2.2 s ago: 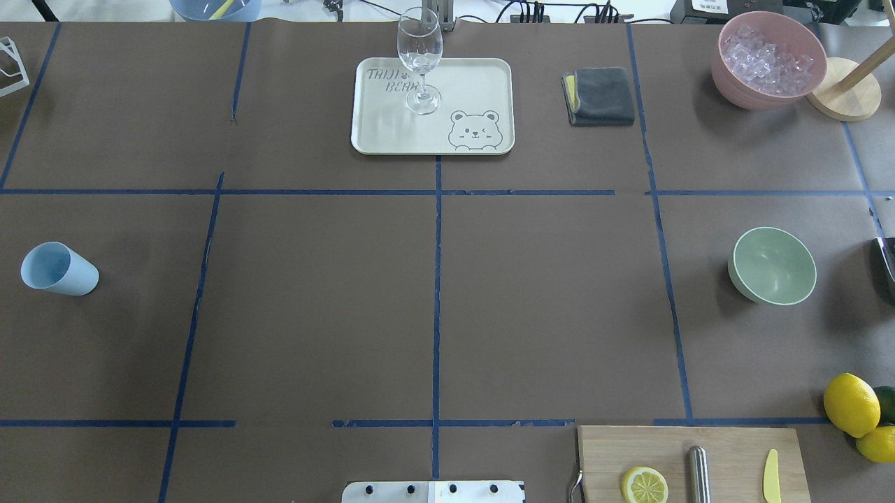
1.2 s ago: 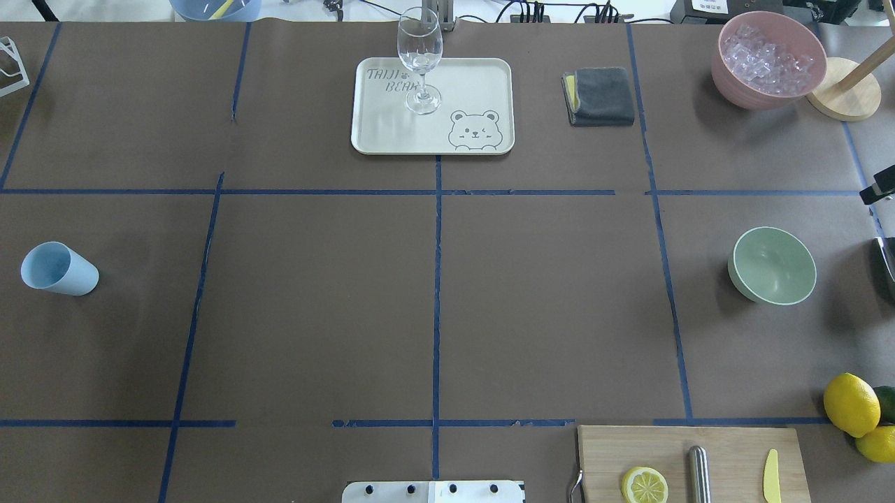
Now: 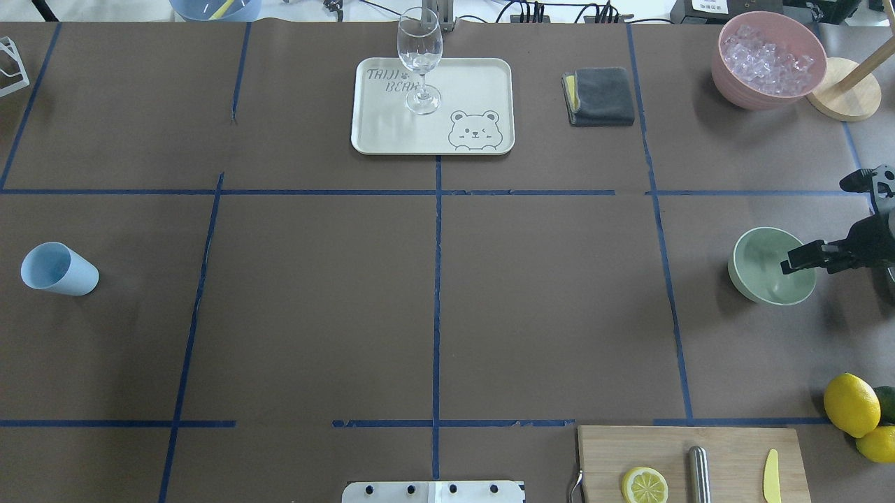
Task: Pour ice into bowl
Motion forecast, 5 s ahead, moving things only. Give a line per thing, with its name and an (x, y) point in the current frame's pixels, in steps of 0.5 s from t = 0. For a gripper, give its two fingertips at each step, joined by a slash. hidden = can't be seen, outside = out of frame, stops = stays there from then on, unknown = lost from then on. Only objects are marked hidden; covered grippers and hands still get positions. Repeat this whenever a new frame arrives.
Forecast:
green bowl: (772, 265) (763, 261) (685, 259) (550, 260) (415, 261) (367, 263) stops
robot's left gripper: outside outside outside outside outside outside outside outside outside/(8, 258) outside/(34, 283) (6, 300)/(57, 300)
robot's right gripper: (784, 269)/(826, 268) (782, 267)/(804, 266) (738, 244)/(740, 244) (554, 252)/(556, 253) (418, 278)/(420, 279) (403, 280)/(406, 281) (382, 258)/(406, 273) (374, 222)/(422, 252) (400, 211)/(447, 240) (413, 187)/(459, 216) (416, 169)/(462, 200)

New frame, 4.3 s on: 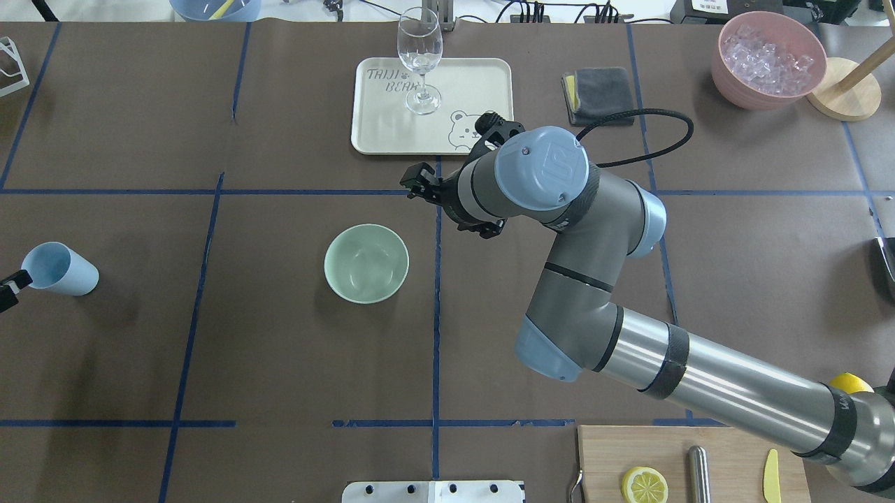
light blue cup: (59, 268) (59, 268) (59, 268) (59, 268) (59, 268) (57, 266) (54, 262) (73, 248) (106, 225) (166, 215) (256, 221)
clear ice cubes: hidden hidden hidden hidden hidden hidden hidden hidden (124, 221) (168, 221) (257, 226)
robot's left gripper: outside/(28, 276) (0, 297)/(51, 298) (23, 295)/(76, 296) (39, 289)/(91, 289) (30, 273)/(83, 271) (42, 264)/(94, 261) (44, 258)/(92, 254) (60, 251)/(99, 250) (107, 212)/(150, 219) (152, 196)/(198, 214) (245, 199)/(283, 222)
robot's right gripper: (412, 194)/(458, 223) (415, 173)/(461, 204) (416, 163)/(463, 195) (414, 161)/(461, 193) (416, 161)/(463, 193) (418, 160)/(465, 193) (418, 159)/(465, 192) (418, 157)/(465, 189) (427, 152)/(474, 186) (478, 144)/(524, 178) (501, 140)/(546, 174)

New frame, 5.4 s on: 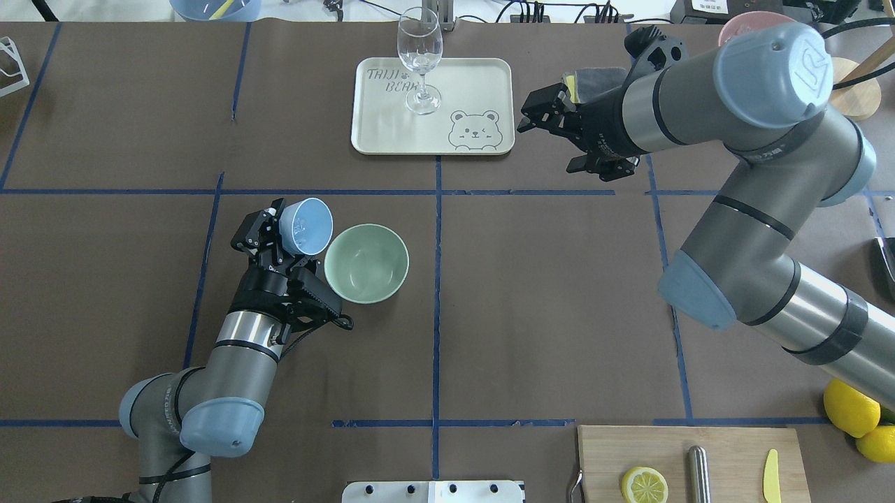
light blue cup: (303, 226) (297, 230) (307, 229) (307, 234) (297, 229) (289, 220) (266, 223) (231, 229) (183, 238) (136, 252) (106, 252)
clear ice cubes: (305, 231) hidden (359, 261) (369, 272) stops
robot's left gripper: (282, 202)/(308, 228) (292, 199)/(299, 225) (311, 200)/(302, 223) (313, 207)/(298, 226) (301, 197)/(300, 220) (271, 186)/(295, 210) (243, 191)/(270, 214) (204, 202)/(238, 223) (174, 213)/(216, 232) (129, 238)/(172, 252) (87, 238)/(131, 244)

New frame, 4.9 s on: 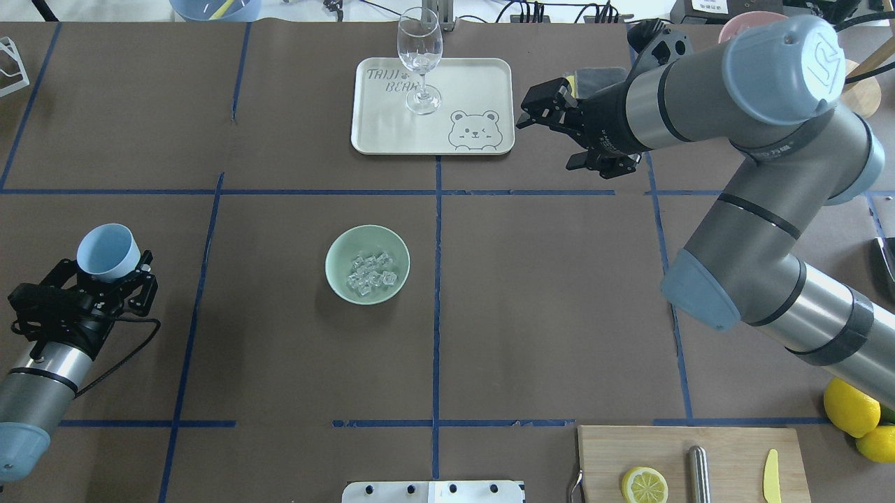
light blue cup: (110, 254) (81, 237) (85, 233) (78, 239) (73, 236) (70, 236) (70, 238) (70, 241) (70, 244) (64, 248) (59, 251)
robot's left gripper: (94, 240)/(138, 247) (69, 229)/(114, 234) (79, 226)/(121, 228) (72, 234)/(112, 233) (69, 231)/(108, 228) (66, 230)/(105, 226) (65, 233)/(105, 230) (61, 235)/(104, 232) (50, 236)/(107, 235) (32, 247)/(89, 249) (25, 276)/(79, 290)

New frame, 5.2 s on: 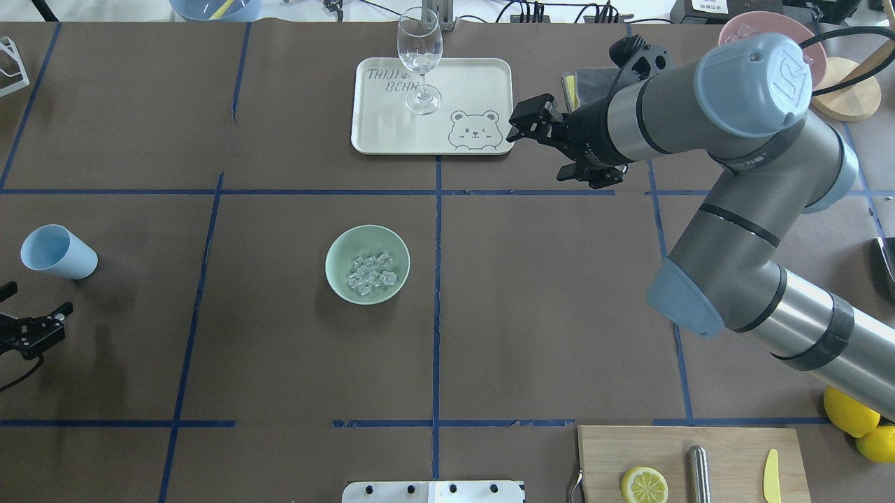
green bowl: (366, 264) (366, 264) (366, 264) (366, 264) (366, 264) (366, 264) (355, 256) (444, 220) (593, 232) (719, 255) (748, 264)
clear ice cubes: (371, 274) (371, 274) (371, 274) (371, 274) (371, 274) (369, 273) (351, 261) (440, 230) (583, 243) (703, 266) (731, 275)
robot's left gripper: (18, 286)/(70, 305) outside/(41, 353) outside outside outside outside outside outside stops
robot's right gripper: (511, 138)/(557, 173) (512, 137)/(558, 172) (487, 178)/(534, 209) (417, 238)/(465, 261) (385, 262)/(431, 281) (381, 265)/(411, 277) (390, 264)/(392, 265) (477, 236)/(480, 238) (616, 234)/(619, 234) (755, 264)/(757, 265) (780, 278)/(782, 279)

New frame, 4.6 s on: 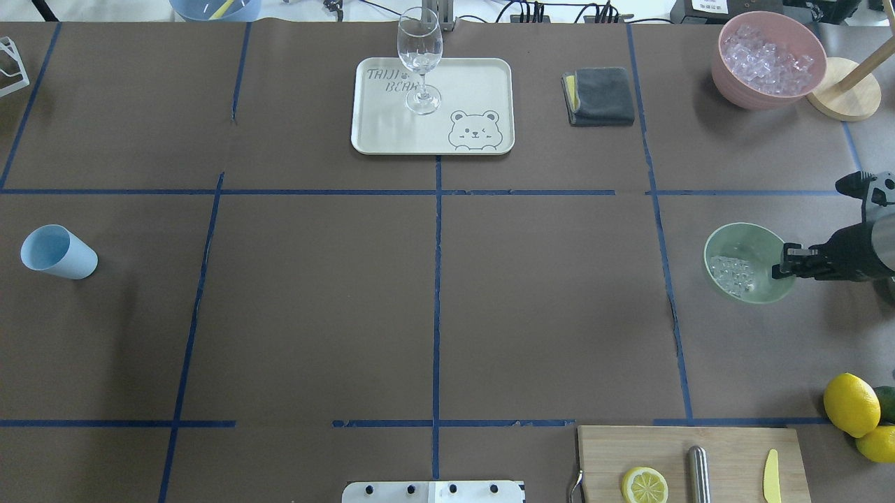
robot's right gripper: (772, 271)/(774, 272) (775, 275)/(777, 276) (760, 267)/(777, 271) (812, 233)/(856, 246) outside outside outside outside outside outside outside

